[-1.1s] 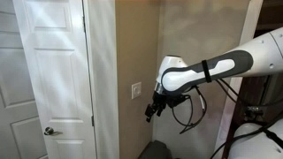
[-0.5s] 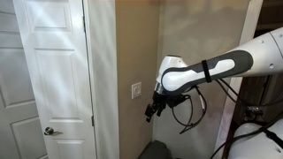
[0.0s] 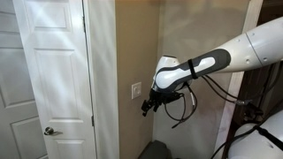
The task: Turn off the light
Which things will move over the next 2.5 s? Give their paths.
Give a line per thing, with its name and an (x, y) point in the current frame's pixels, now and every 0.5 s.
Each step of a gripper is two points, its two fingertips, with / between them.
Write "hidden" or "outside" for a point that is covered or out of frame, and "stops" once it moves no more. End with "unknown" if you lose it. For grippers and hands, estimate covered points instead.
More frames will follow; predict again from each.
black robot gripper: (144, 116)/(154, 111) (142, 108)/(149, 105) (141, 100)/(143, 98) (138, 94)/(140, 92) (136, 92)/(138, 91) (134, 92)/(136, 91)

